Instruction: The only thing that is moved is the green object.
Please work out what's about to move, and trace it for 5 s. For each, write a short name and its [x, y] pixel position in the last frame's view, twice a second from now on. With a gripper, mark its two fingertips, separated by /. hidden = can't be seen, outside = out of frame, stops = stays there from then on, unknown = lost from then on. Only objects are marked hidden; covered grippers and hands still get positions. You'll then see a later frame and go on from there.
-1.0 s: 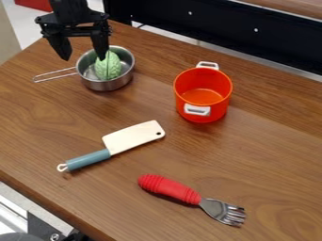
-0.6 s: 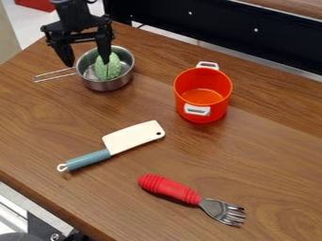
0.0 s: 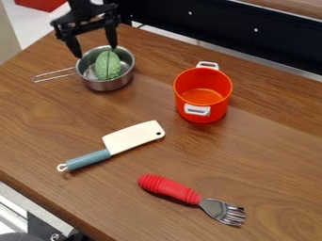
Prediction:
green toy vegetable: [108, 65] [107, 65] [106, 65] [105, 65] [104, 65] [102, 62] [100, 50] [143, 49] [213, 64] [217, 85] [200, 85]
black robot gripper: [80, 58]/[114, 49] [82, 63]/[117, 53] [85, 68]/[118, 58] [87, 74]/[120, 64] [89, 76]/[120, 66] [89, 74]/[119, 63] [87, 62]/[117, 51] [128, 62]/[163, 53] [194, 76]/[234, 72] [198, 95]/[237, 92] [182, 95]/[219, 91]

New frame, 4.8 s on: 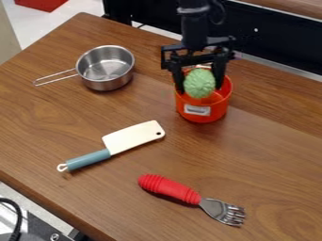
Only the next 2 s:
green toy vegetable: [199, 84] [200, 88] [199, 91] stops
black robot gripper: [181, 94]/[218, 90] [183, 98]/[219, 93] [182, 96]/[220, 92] [168, 81]/[209, 75] [146, 69]/[187, 64]

